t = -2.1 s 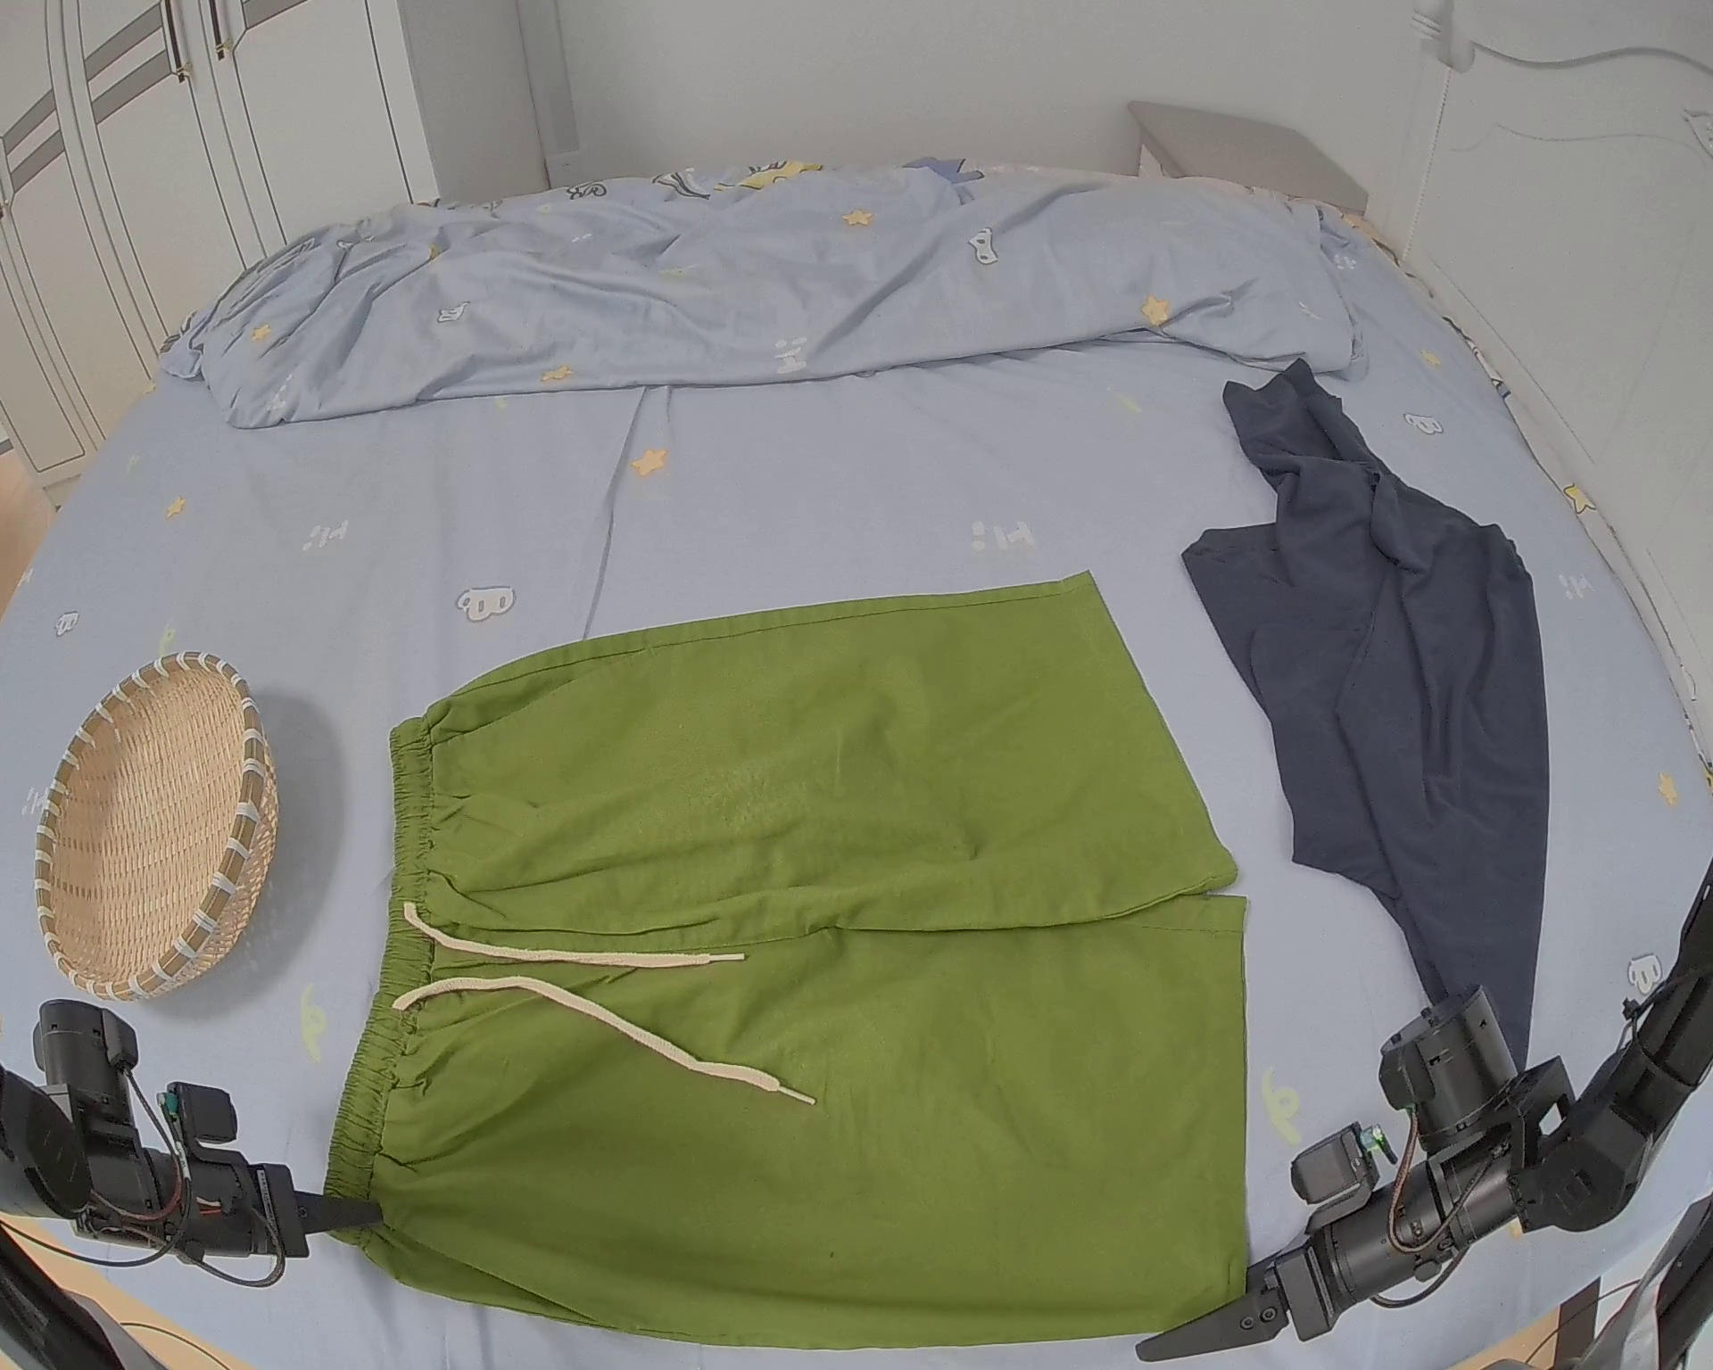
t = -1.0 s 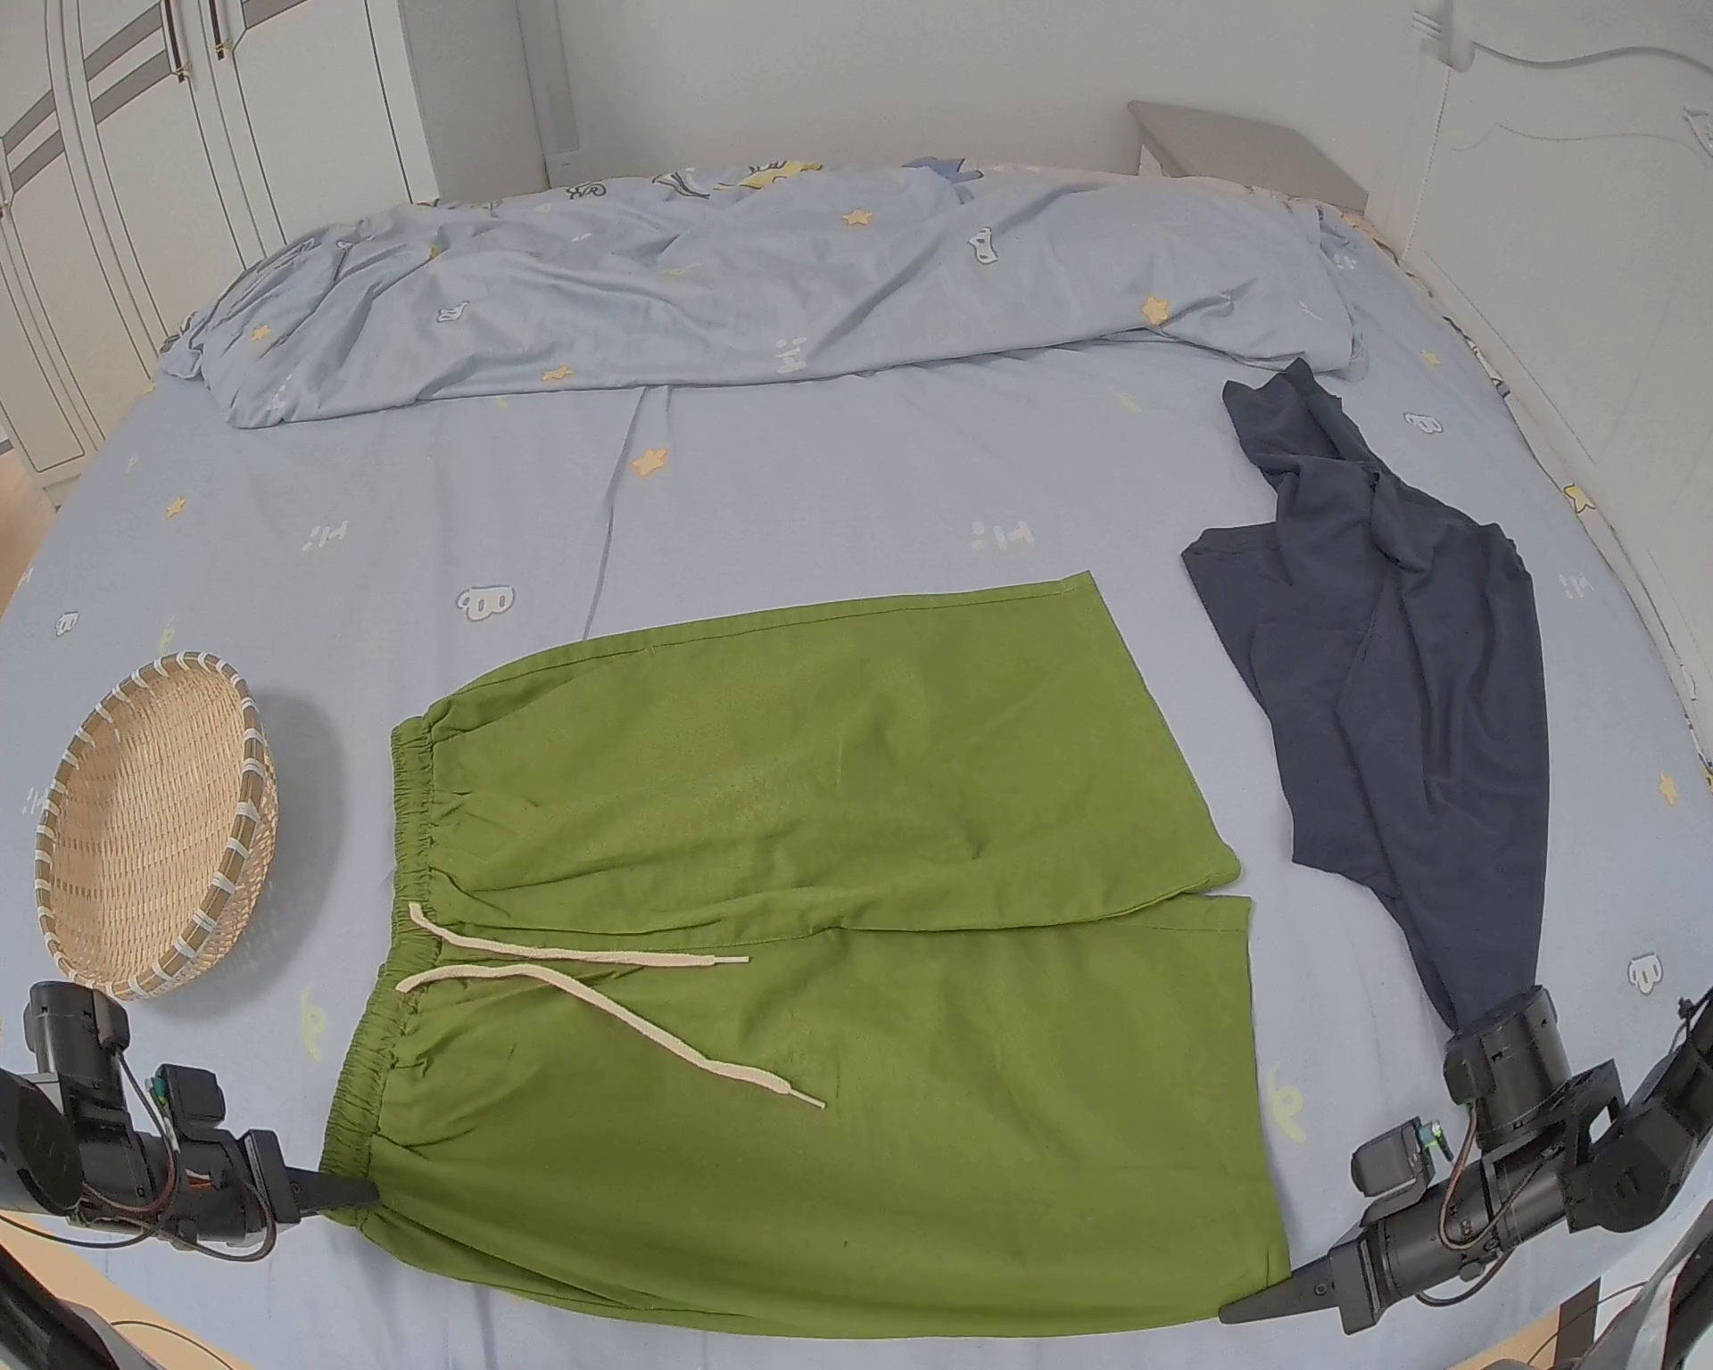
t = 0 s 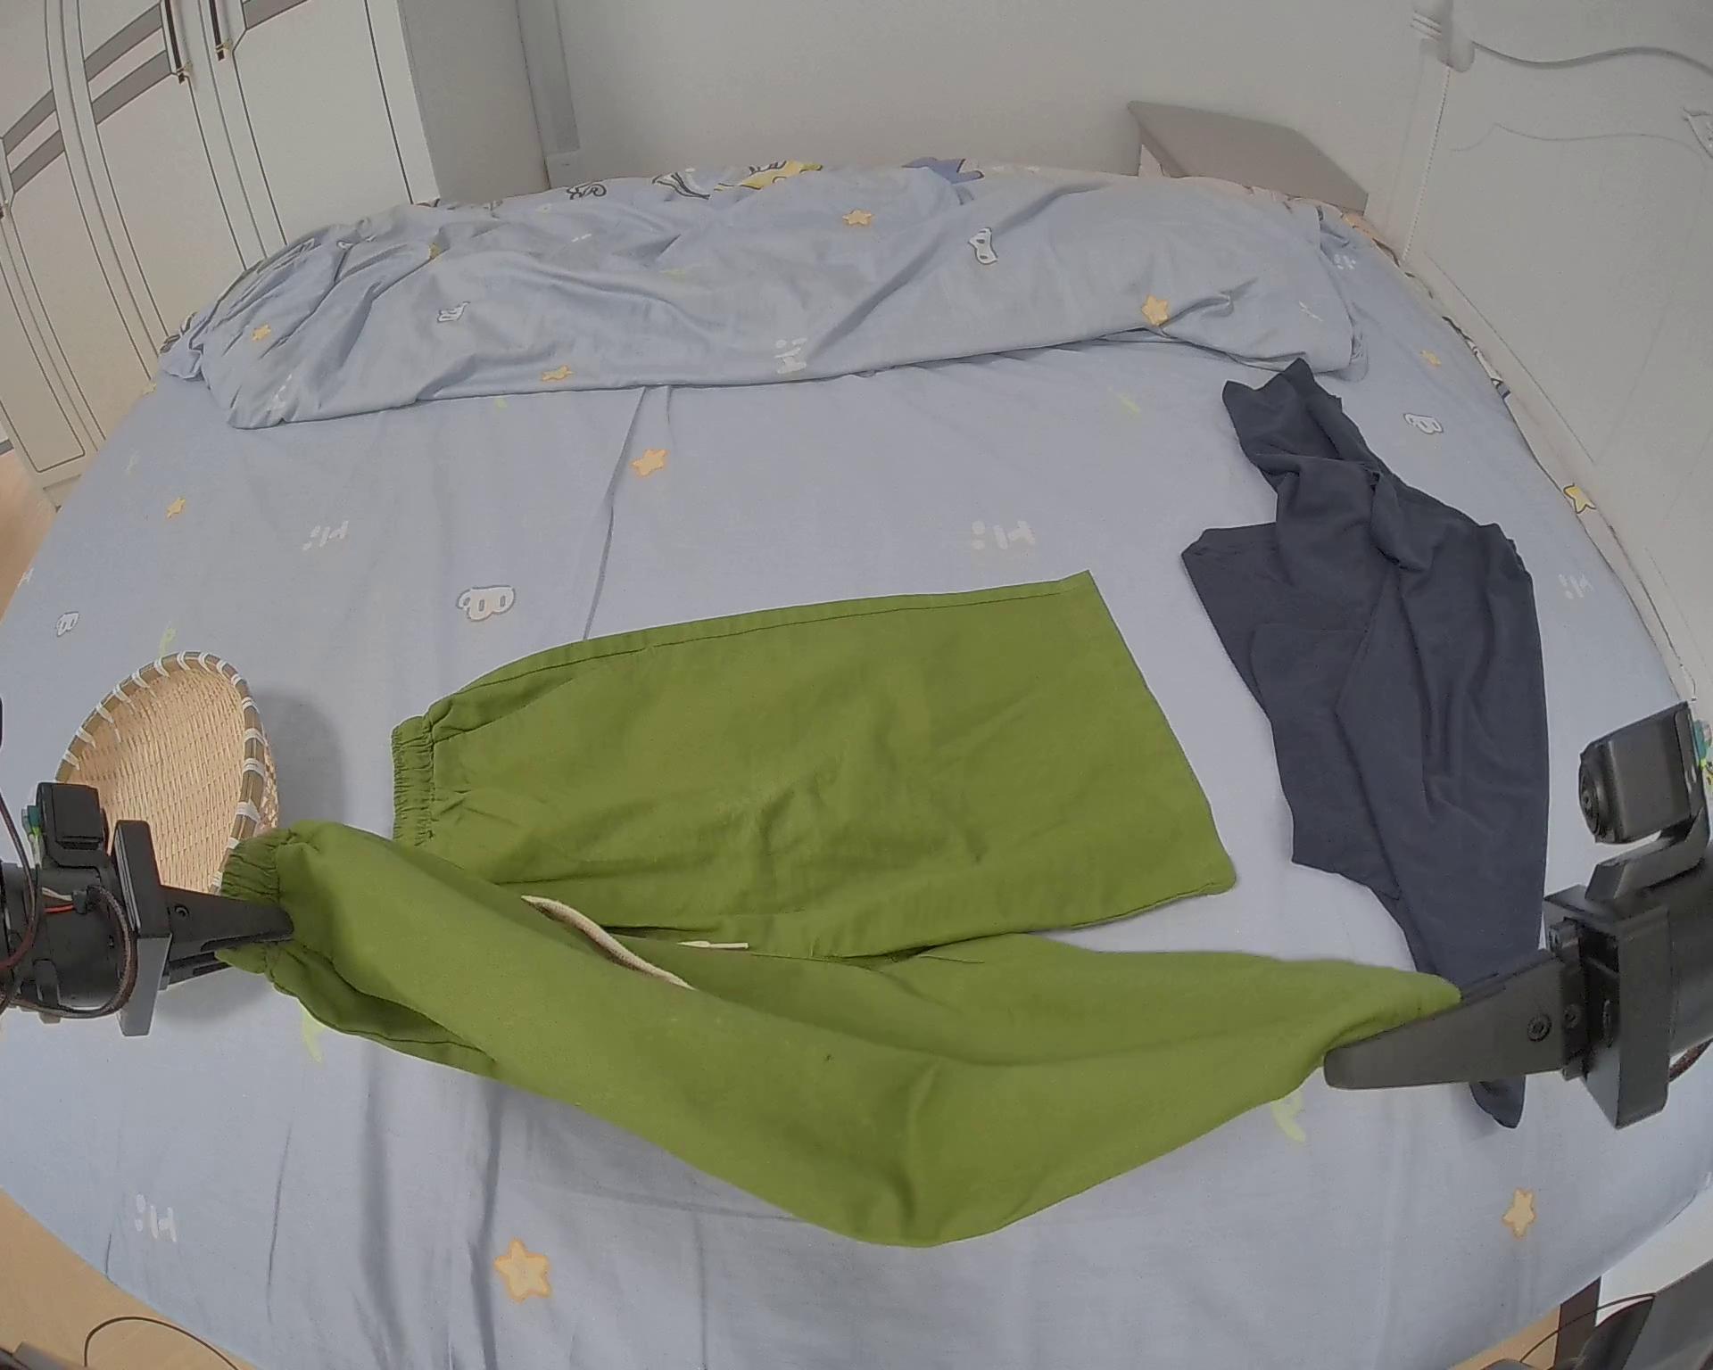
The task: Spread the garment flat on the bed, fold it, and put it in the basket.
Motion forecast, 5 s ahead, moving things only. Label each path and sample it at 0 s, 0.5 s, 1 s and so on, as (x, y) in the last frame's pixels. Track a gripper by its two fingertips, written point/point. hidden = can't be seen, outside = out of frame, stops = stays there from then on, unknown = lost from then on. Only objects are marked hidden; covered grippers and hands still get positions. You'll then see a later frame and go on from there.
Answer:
green shorts: (816, 899) (811, 843) (811, 789) (814, 752) (807, 749) (800, 747) (799, 759) stops
robot's left gripper: (270, 913)/(275, 903) (284, 865)/(290, 855) (311, 774)/(317, 763) (335, 729)/(341, 718) (350, 707)/(358, 697) (357, 717)/(364, 707) (375, 719)/(382, 710) (382, 727)/(390, 717) (363, 739)/(430, 652) (378, 670)/(437, 571) (373, 649)/(429, 549)
robot's right gripper: (1320, 1076)/(1323, 1068) (1256, 864)/(1262, 863) (1210, 612)/(1218, 616) (1194, 550)/(1204, 553) (1180, 540)/(1190, 542) (1149, 551)/(1159, 553) (1130, 571)/(1139, 573) (1104, 597)/(1129, 601) (1055, 624)/(1163, 639) (1059, 625)/(1169, 640) (1076, 637)/(1188, 651)

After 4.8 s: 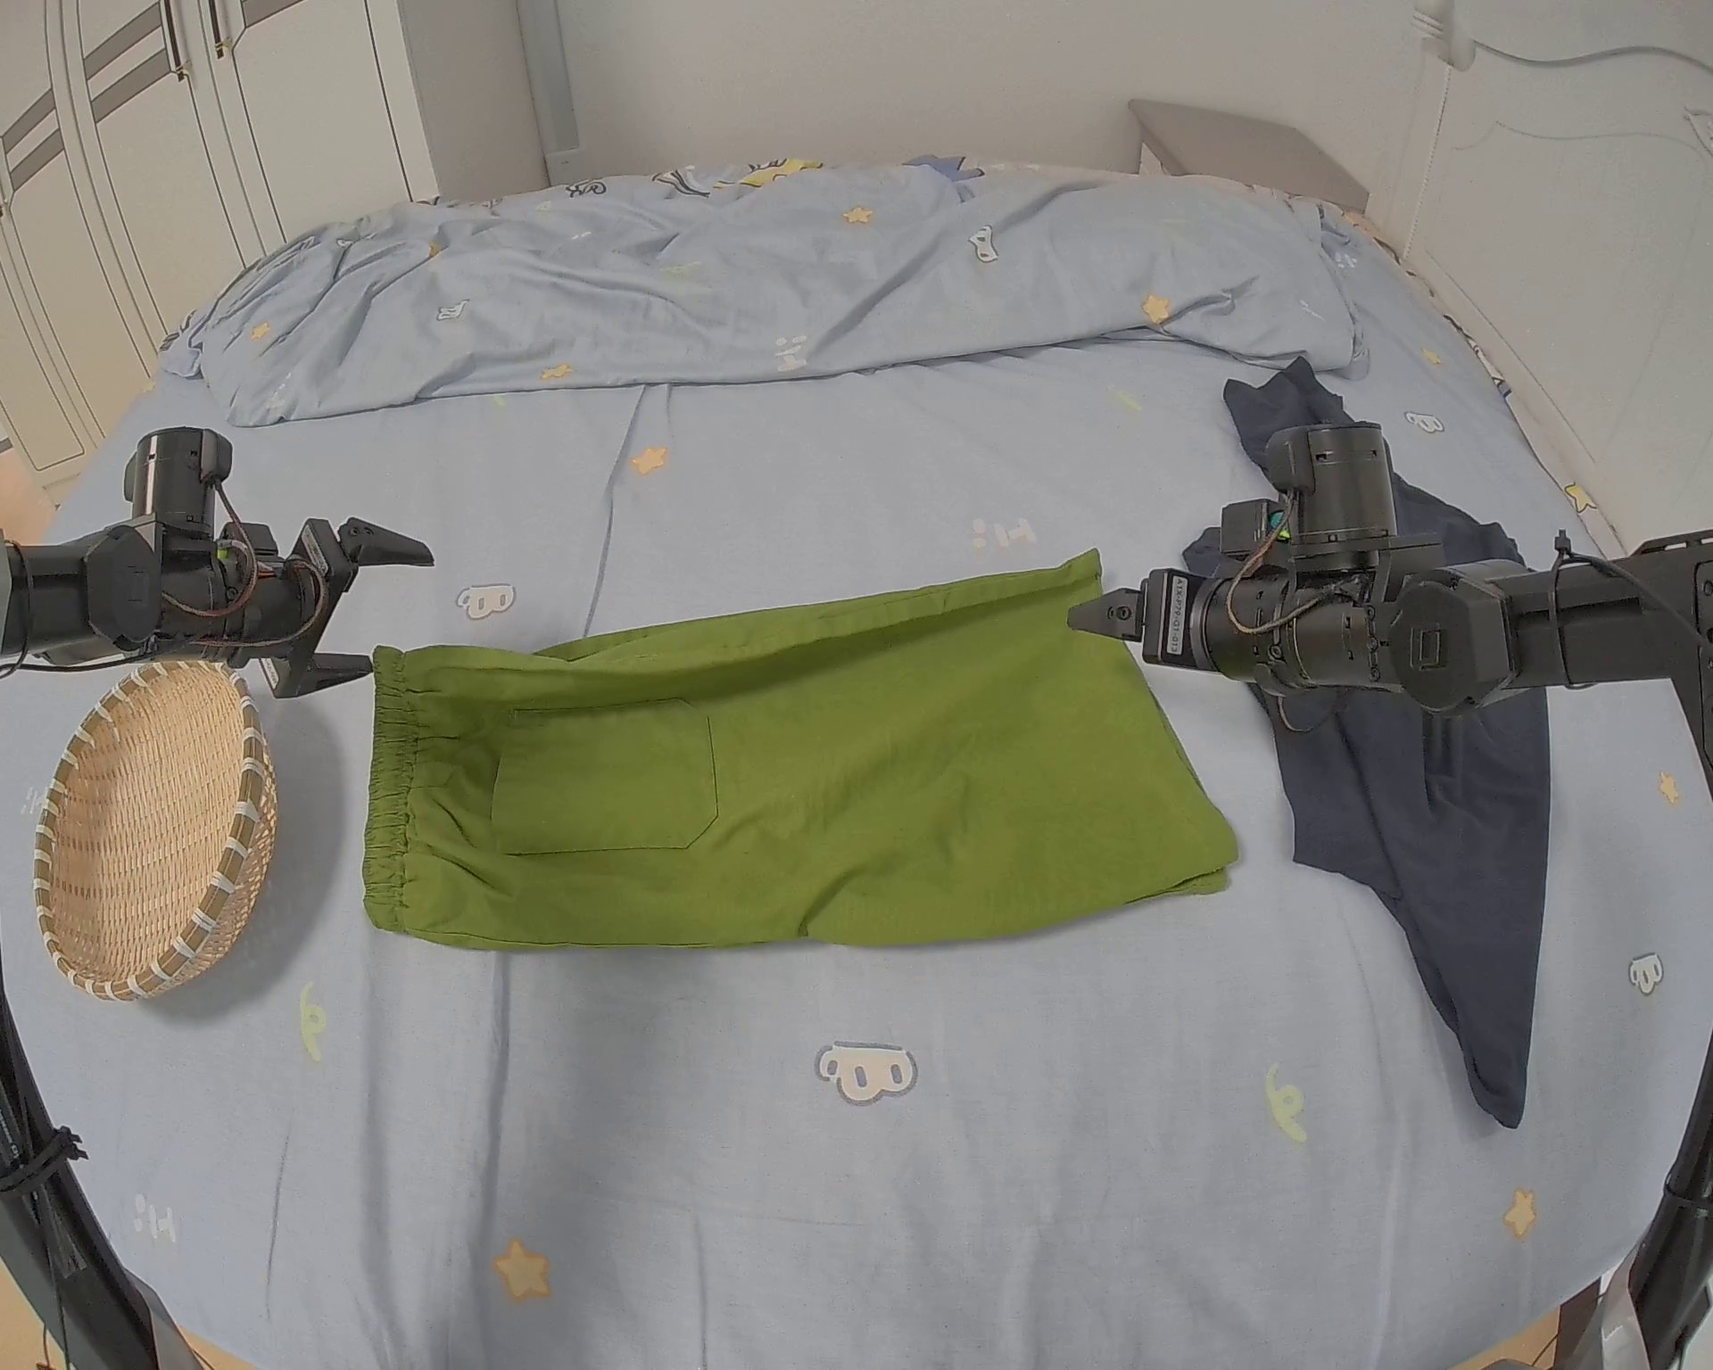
robot's left gripper: (364, 645)/(420, 545) (347, 650)/(404, 544) (384, 684)/(461, 584) (473, 696)/(557, 613) (466, 617)/(531, 525) (457, 633)/(520, 538) (373, 727)/(441, 630) (349, 784)/(414, 705) (373, 789)/(437, 712) (407, 799)/(461, 725) (431, 805)/(462, 764)
robot's right gripper: (1066, 631)/(1177, 645) (1097, 640)/(1207, 656) (1135, 633)/(1242, 656) (1134, 632)/(1242, 656) (1135, 637)/(1243, 660) (1138, 637)/(1245, 661) (1138, 638)/(1246, 662) (1147, 627)/(1254, 651) (1149, 627)/(1256, 651) (1161, 615)/(1266, 642) (1164, 608)/(1265, 639)

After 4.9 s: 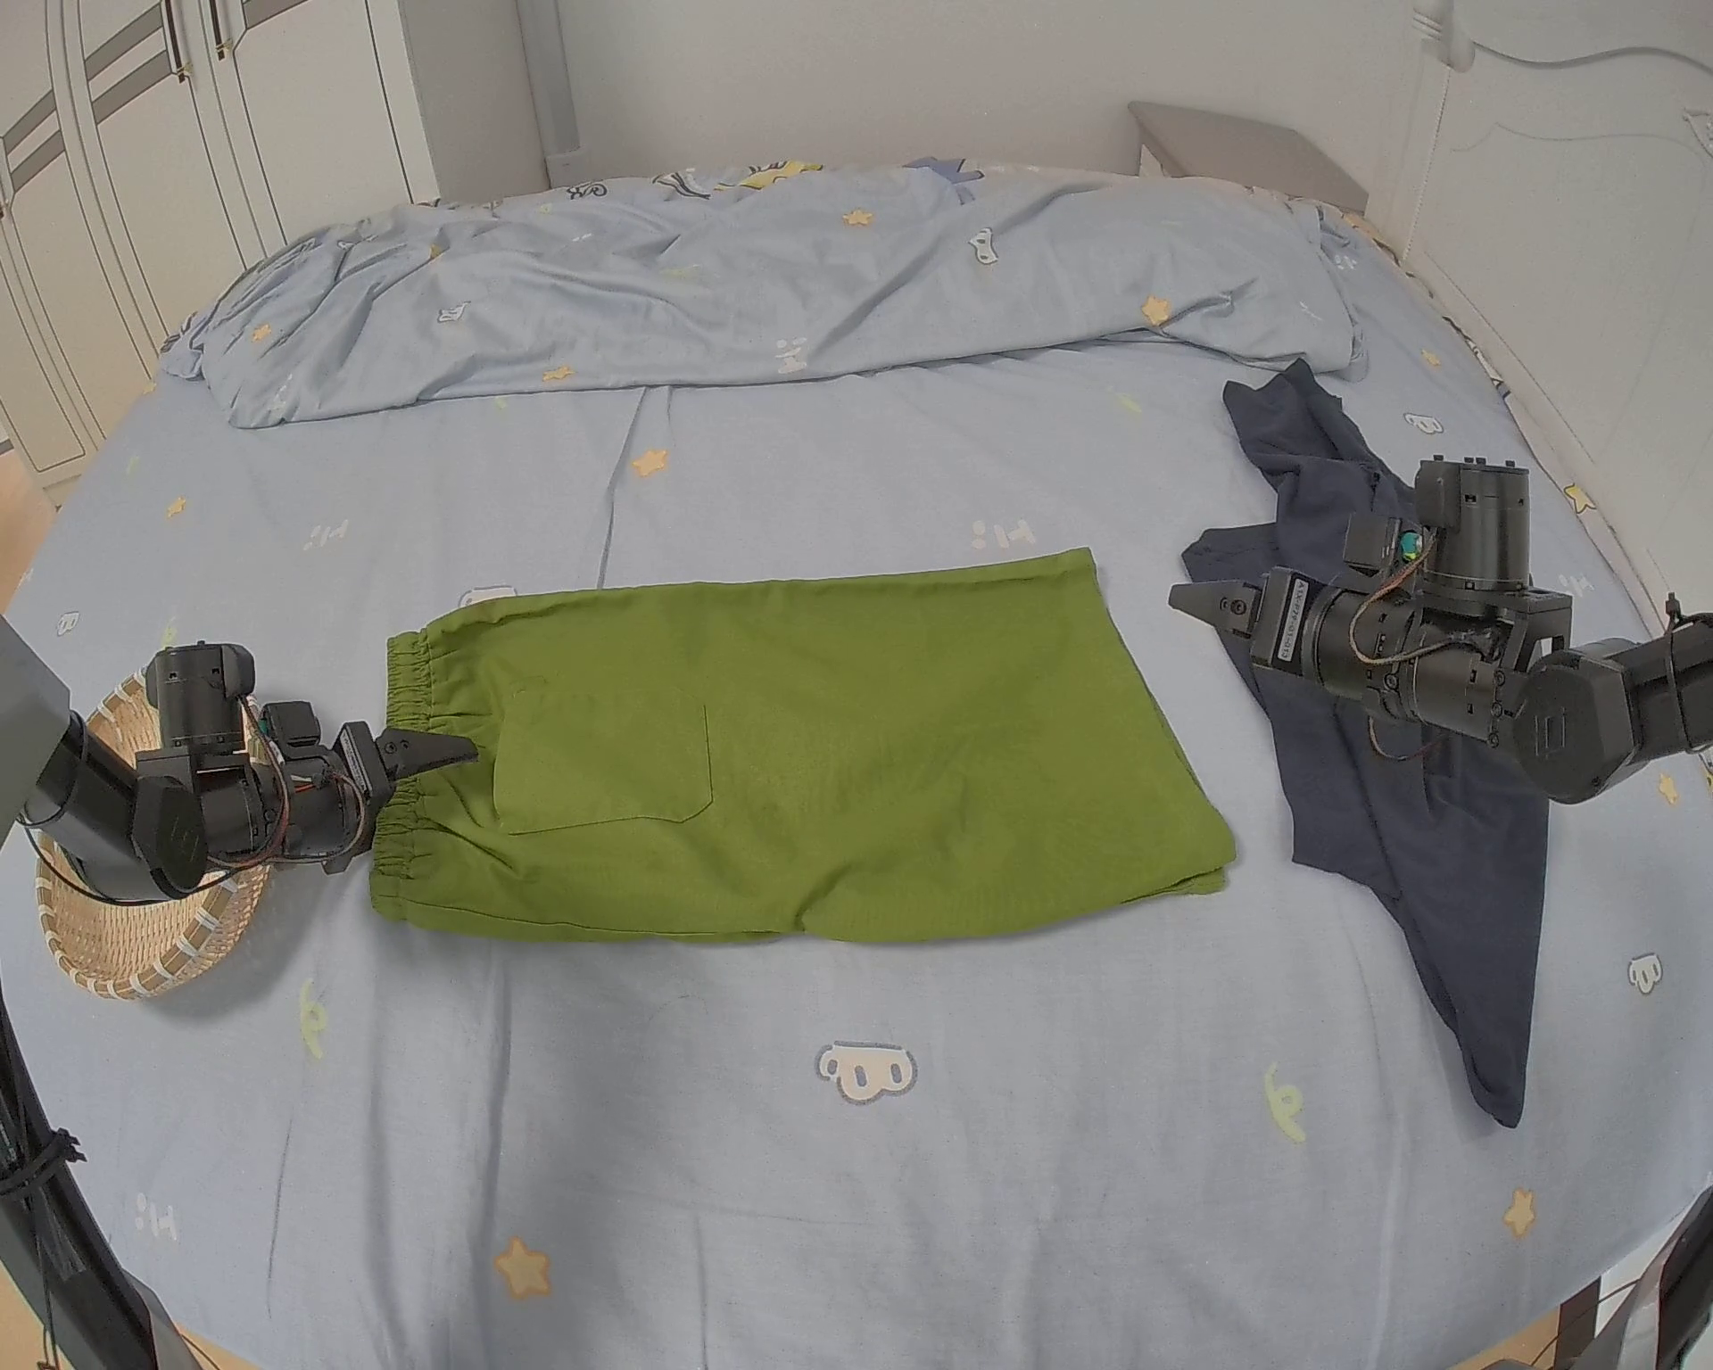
green shorts: (792, 755) (784, 752) (768, 749) (768, 755) (771, 755) (773, 750) (768, 801) (761, 883) (751, 1008) (741, 1025) (715, 1011)
robot's left gripper: (423, 810)/(469, 747) (429, 778)/(437, 767) (411, 753)/(419, 742) (414, 754)/(422, 742) (415, 755)/(424, 744) (415, 756)/(424, 744) (403, 777)/(411, 765) (367, 880)/(377, 872) (346, 1002)/(357, 998) (343, 987)/(353, 983) (320, 934)/(333, 930)
robot's right gripper: (1165, 609)/(1268, 638) (1169, 617)/(1266, 651) (1127, 711)/(1211, 746) (1091, 787)/(1166, 816) (1071, 834)/(1140, 856) (1127, 831)/(1133, 833) (1146, 826)/(1153, 827) (1169, 986)/(1176, 985) (1150, 1132)/(1158, 1129) (1114, 1183)/(1193, 1146) (1168, 1006)/(1253, 997)

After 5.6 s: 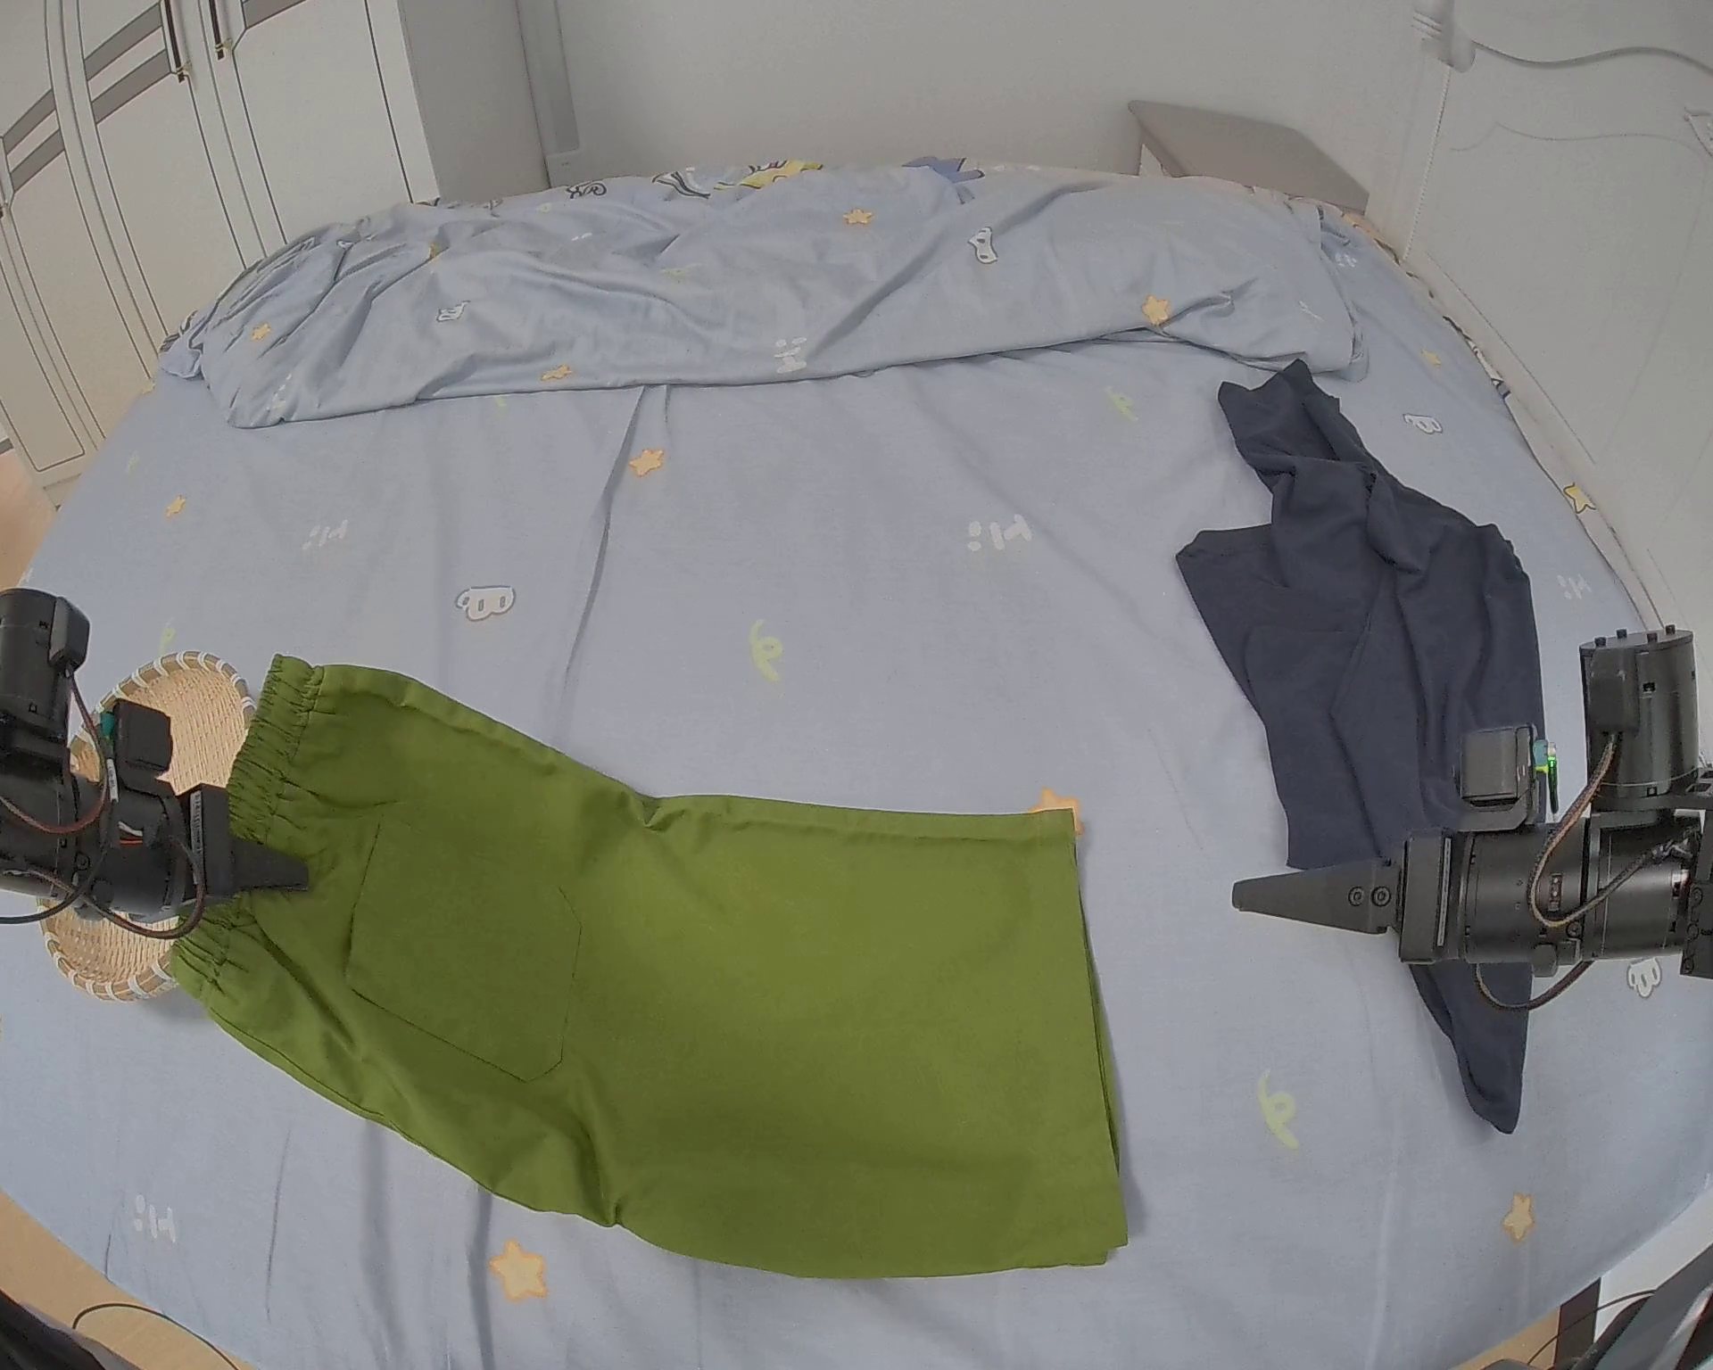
green shorts: (682, 995) (733, 985) (811, 996) (848, 1005) (873, 1010) (879, 1022) stops
robot's left gripper: (282, 861)/(296, 857) (462, 802)/(484, 799) (732, 877)/(763, 876) (877, 905)/(908, 900) (955, 936)/(986, 932) (946, 974)/(1137, 933) (775, 942)/(933, 885) (599, 979)/(705, 936) (646, 1035)/(749, 1000) (700, 1008)/(775, 973) (739, 1027)/(809, 994)
robot's right gripper: (1227, 904)/(1306, 900) (1227, 903)/(1305, 900) (1217, 913)/(1300, 910) (1210, 924)/(1294, 920) (1209, 924)/(1293, 920) (1207, 928)/(1291, 924) (1189, 944)/(1274, 932) (1228, 914)/(1304, 898) (1247, 902)/(1319, 884) stops

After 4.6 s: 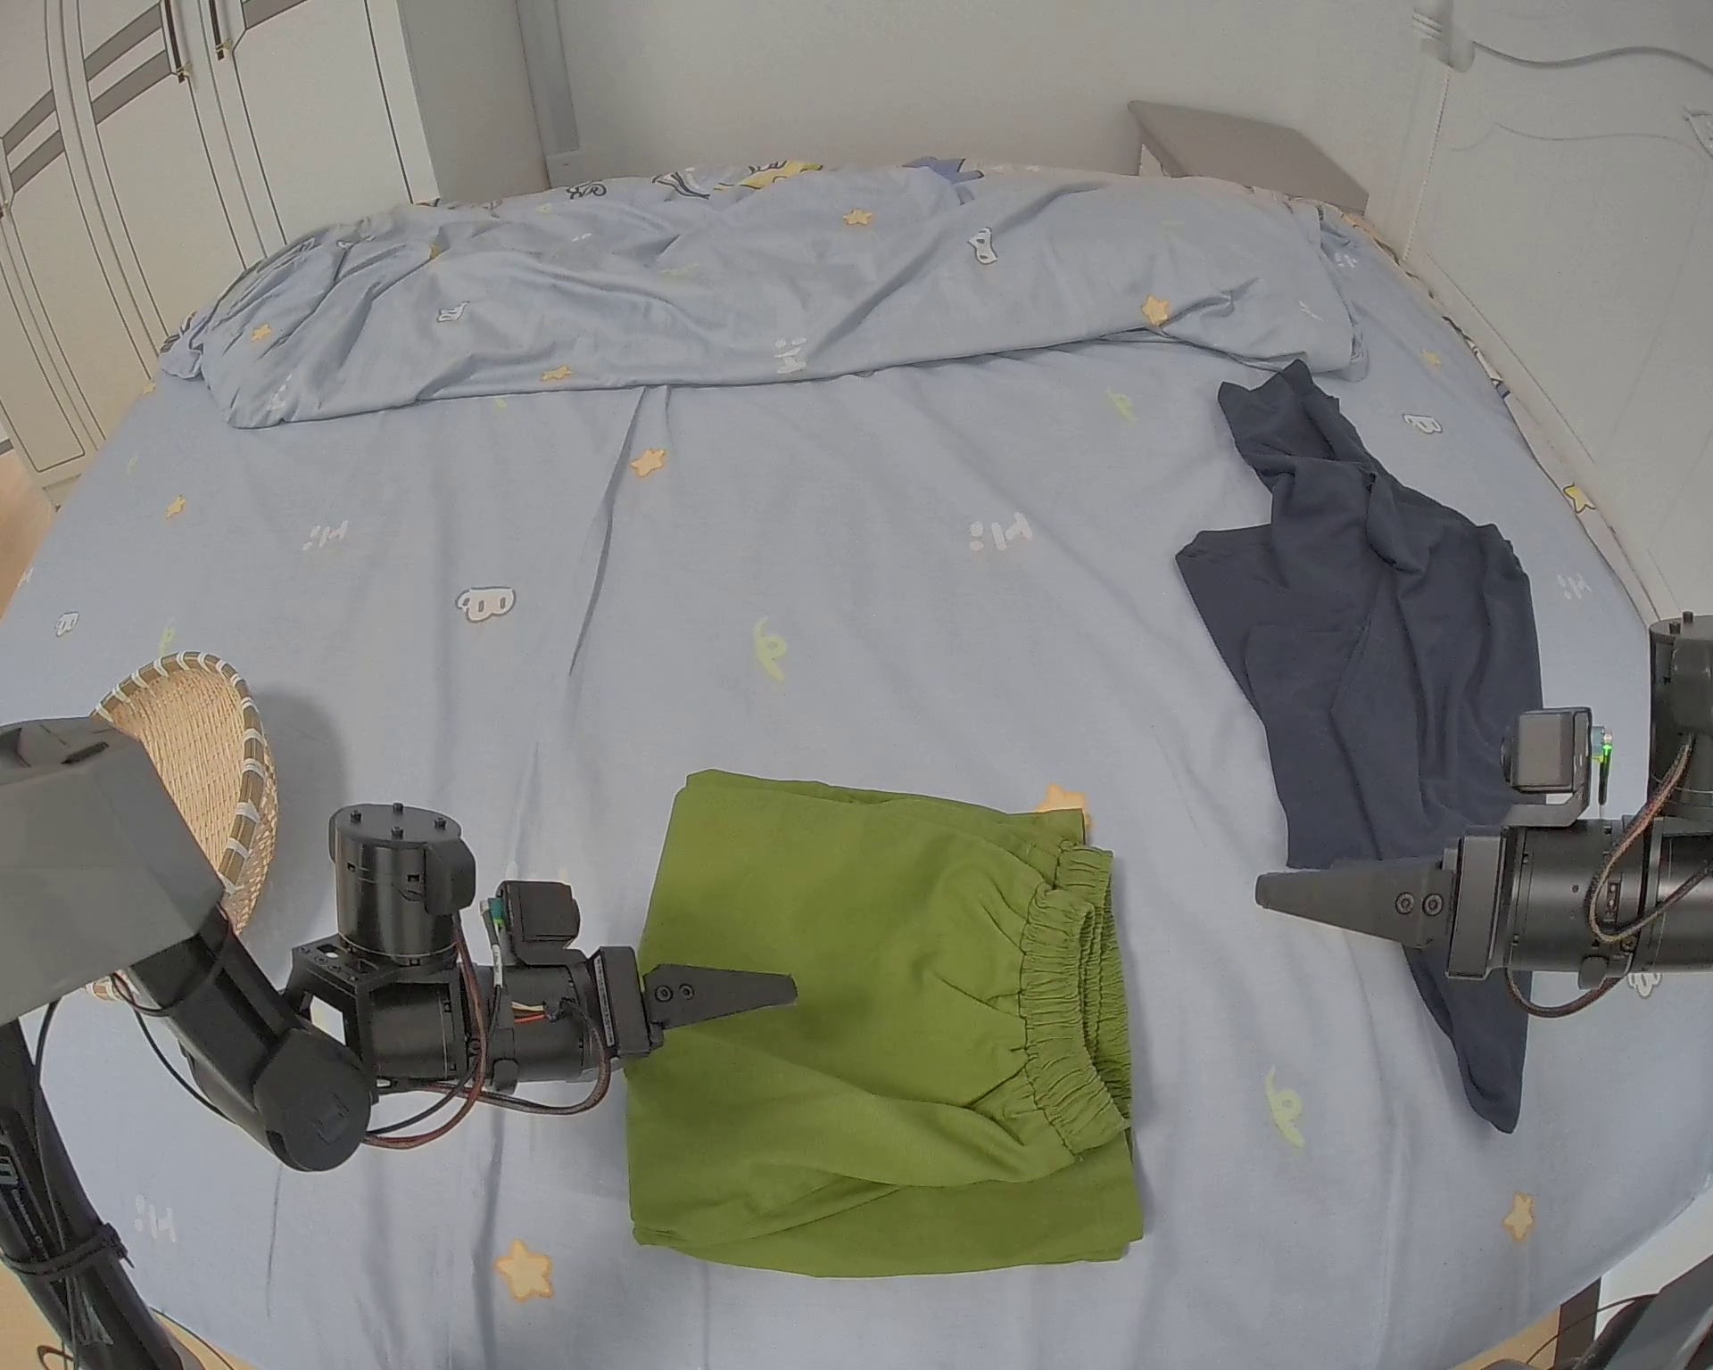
green shorts: (883, 1027) (888, 1032) (831, 1022) (654, 912) (579, 875) (569, 857) (568, 838) (567, 819) (460, 701) (420, 795) (417, 805)
robot's left gripper: (710, 1008)/(782, 974) (743, 1027)/(803, 998) (727, 992)/(733, 988) (566, 844)/(572, 838) (515, 784)/(522, 777) (554, 810)/(562, 804) (558, 836)/(565, 833) (530, 762)/(537, 763) (369, 583)/(374, 582) (301, 703)/(305, 700) (295, 846)/(299, 844)
robot's right gripper: (1250, 900)/(1322, 882) (1249, 901)/(1321, 883) (1248, 904)/(1320, 885) (1247, 904)/(1319, 885) (1246, 905)/(1319, 886) (1244, 908)/(1317, 888) (1243, 909)/(1316, 889) (1233, 928)/(1308, 904) (1230, 933)/(1306, 908) (1230, 935)/(1305, 909) (1222, 952)/(1298, 920)

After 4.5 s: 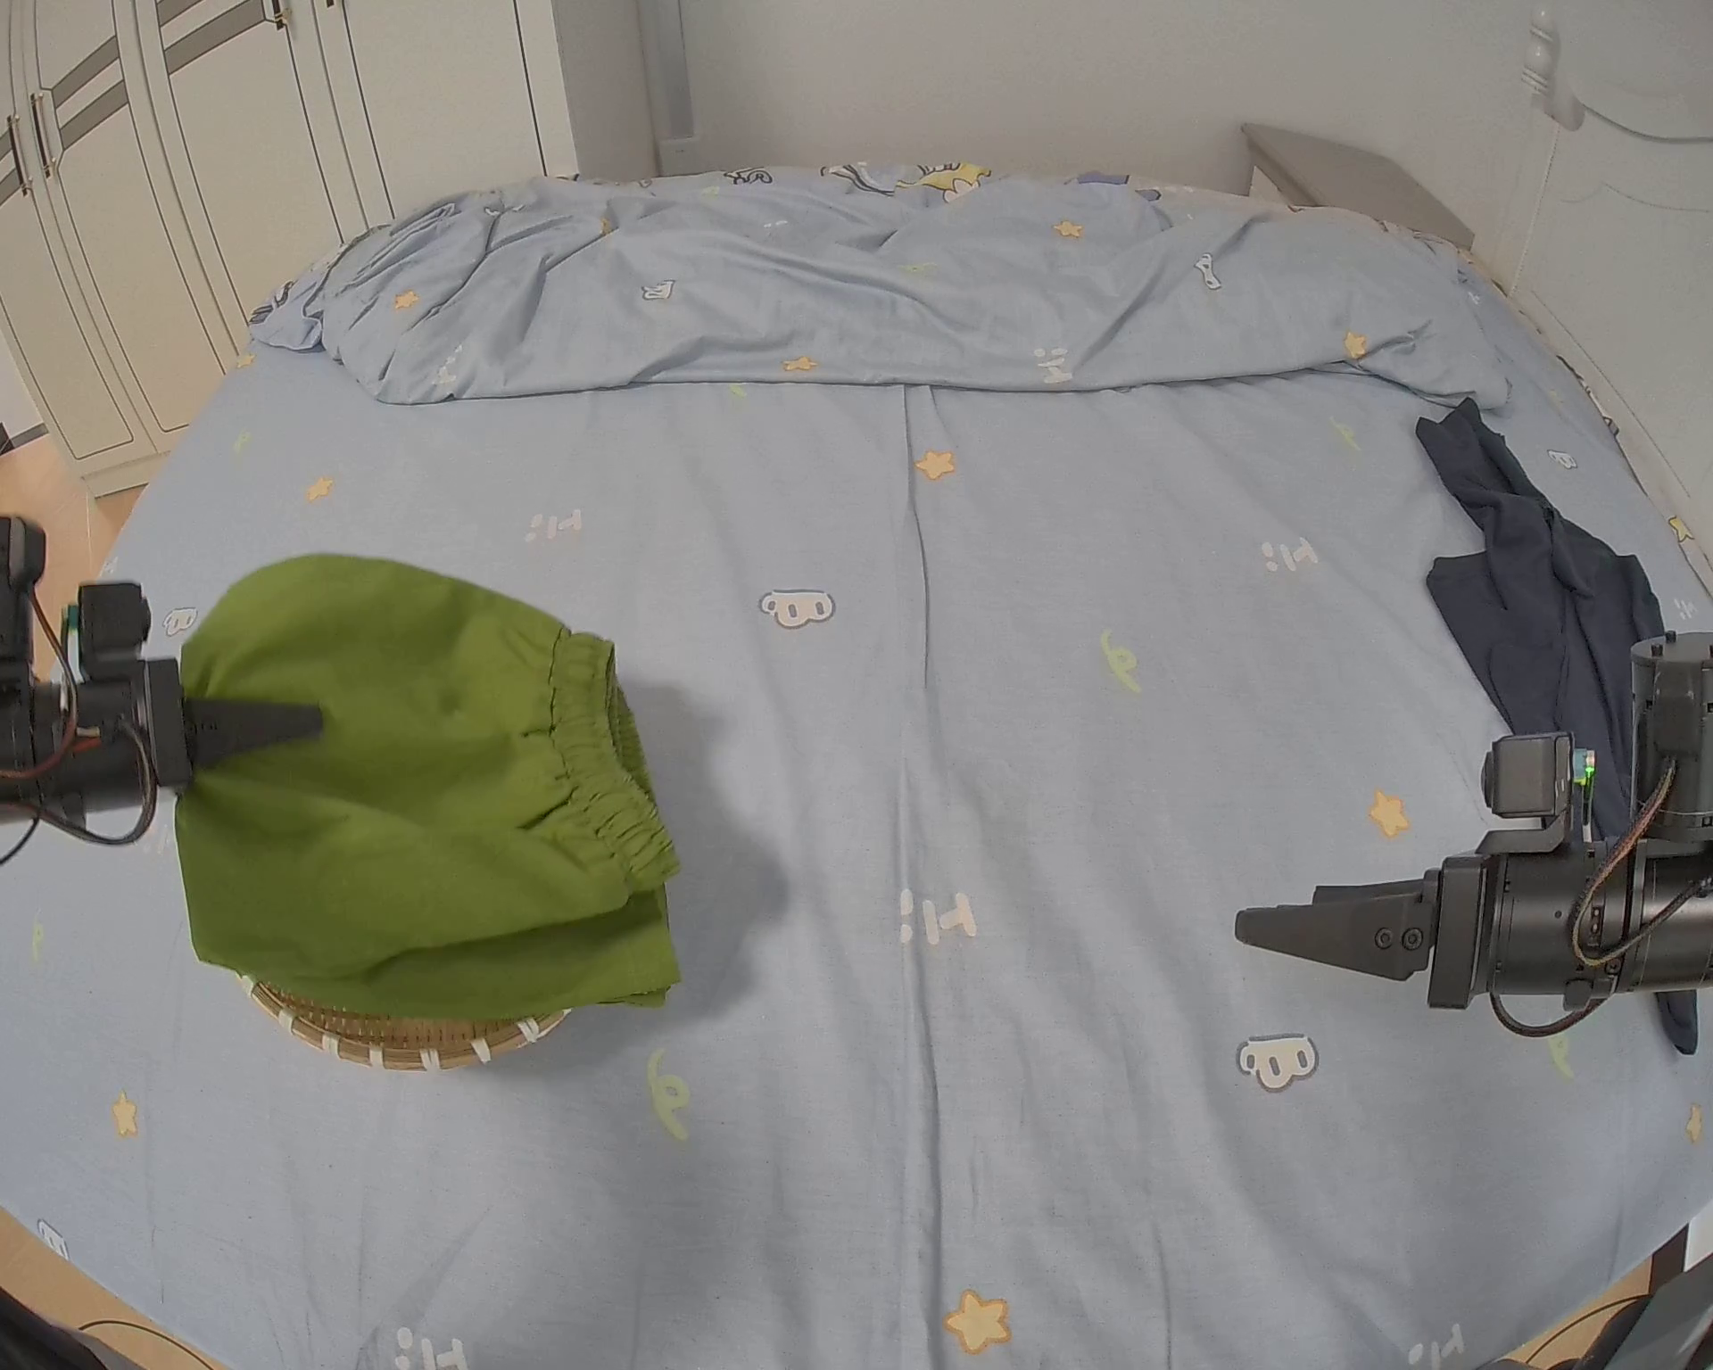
robot's left gripper: (301, 703)/(305, 700) (295, 846)/(299, 844) (315, 806)/(322, 802) (343, 827)/(351, 823) (246, 803)/(338, 773) (137, 800)/(241, 815) (41, 1029)/(144, 1098) (64, 1147)/(176, 1201) (89, 1147)/(206, 1212) (66, 1144)/(181, 1198) (77, 1148)/(199, 1216)
robot's right gripper: (1230, 935)/(1305, 909) (1222, 952)/(1298, 920) (1222, 952)/(1297, 920) (1221, 954)/(1296, 922) (1221, 954)/(1297, 921) (1292, 898)/(1367, 866) (1539, 1067)/(1584, 992) (1575, 1250)/(1627, 1142) (1616, 1174)/(1682, 1113) (1624, 1141)/(1701, 1097) (1615, 1143)/(1703, 1086)

